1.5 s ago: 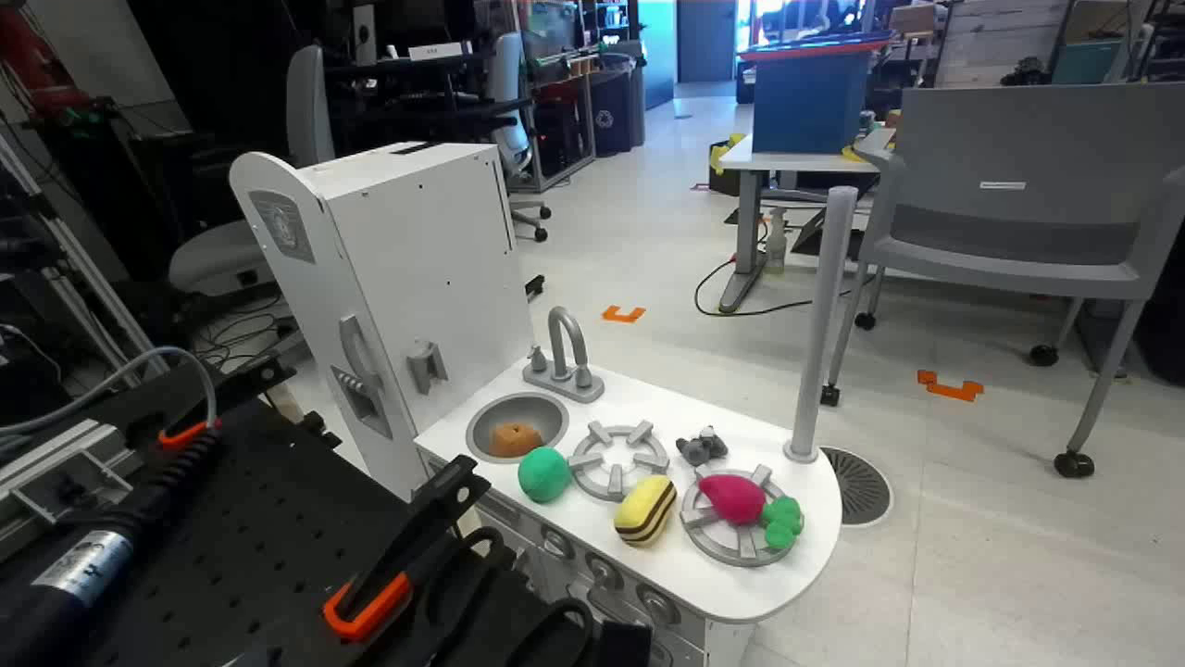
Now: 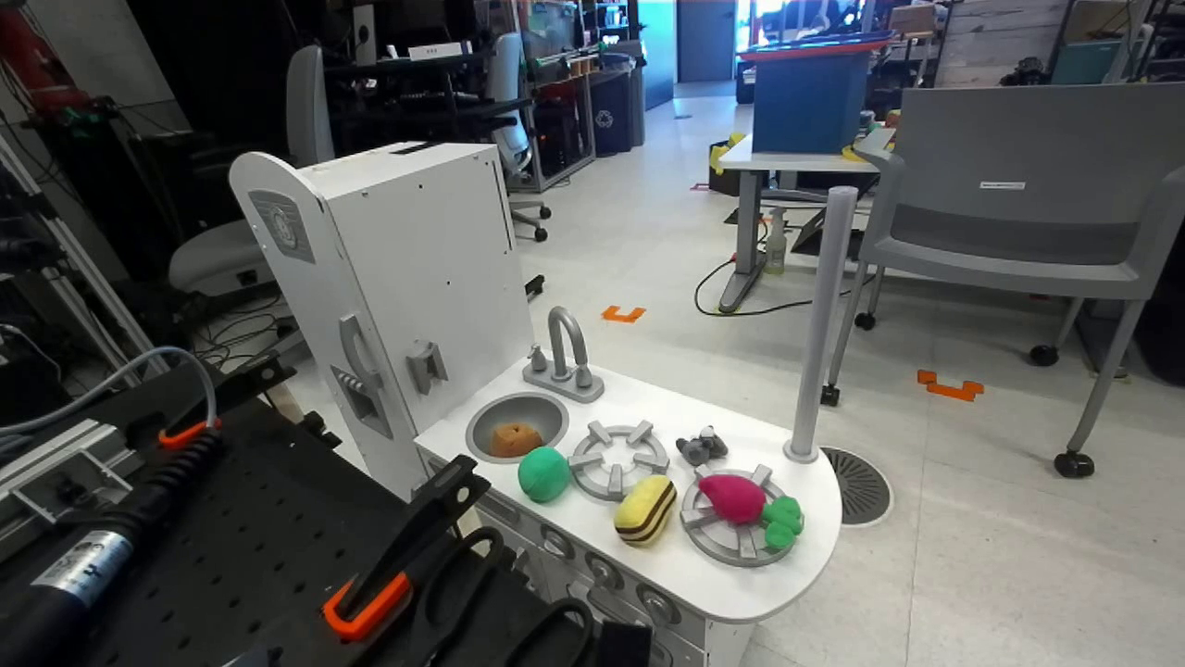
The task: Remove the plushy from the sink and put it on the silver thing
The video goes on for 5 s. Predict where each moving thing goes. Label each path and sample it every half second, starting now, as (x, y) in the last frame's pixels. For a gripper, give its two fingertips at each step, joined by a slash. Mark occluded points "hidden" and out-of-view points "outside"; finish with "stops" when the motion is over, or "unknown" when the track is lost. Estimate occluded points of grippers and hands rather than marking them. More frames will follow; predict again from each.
gripper: outside (417, 53)/(372, 59) (523, 187)/(480, 183) (537, 315)/(501, 297) (530, 381)/(496, 362) (547, 421)/(513, 403) (541, 438)/(507, 423) (540, 419)/(505, 405) (524, 442)/(490, 424) (520, 441)/(485, 419) (534, 446)/(497, 425)

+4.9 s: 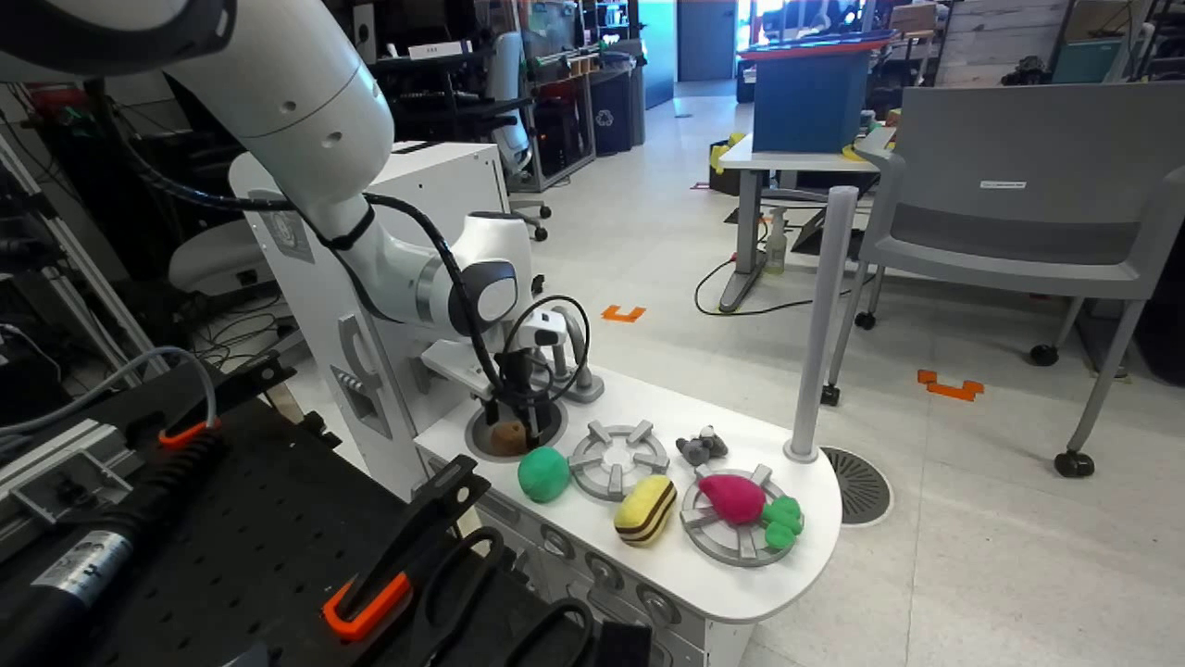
brown plush toy: (513, 441) (519, 441) (525, 441) (530, 438) (527, 437) (524, 404) (575, 374) (607, 391) (617, 433) stops
gripper: (531, 445)/(494, 424) (537, 449)/(500, 429) (537, 455)/(514, 444) (530, 446)/(523, 442) (521, 445)/(515, 442) (514, 409)/(508, 405) (564, 377)/(559, 372) (597, 398)/(593, 393) (608, 437)/(605, 432) (608, 441)/(600, 424) (610, 431)/(597, 407)

